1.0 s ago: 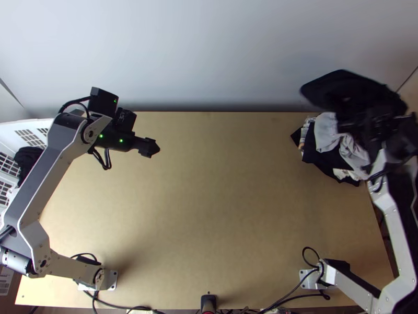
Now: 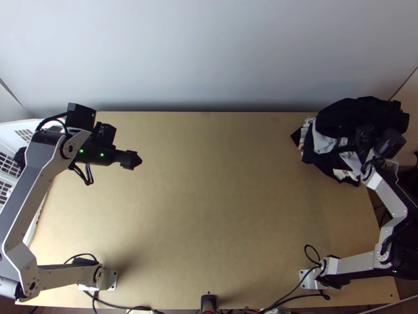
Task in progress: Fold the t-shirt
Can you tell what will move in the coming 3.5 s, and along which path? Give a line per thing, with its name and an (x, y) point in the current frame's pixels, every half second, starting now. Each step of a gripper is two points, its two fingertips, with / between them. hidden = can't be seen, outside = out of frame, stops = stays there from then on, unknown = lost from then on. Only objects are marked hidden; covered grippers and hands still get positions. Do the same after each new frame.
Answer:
robot's left gripper: (121, 159)/(141, 163) (121, 160)/(142, 164) (121, 160)/(142, 164) (107, 159)/(131, 163) (86, 182)/(113, 185) (79, 194)/(106, 196) (80, 200)/(105, 199) (81, 203)/(106, 201)
robot's right gripper: (352, 129)/(354, 129) (347, 147)/(370, 143) (353, 136)/(382, 134) (321, 151)/(352, 145) (302, 186)/(332, 176) (298, 193)/(326, 186) (298, 193)/(323, 191) (297, 194)/(322, 193)

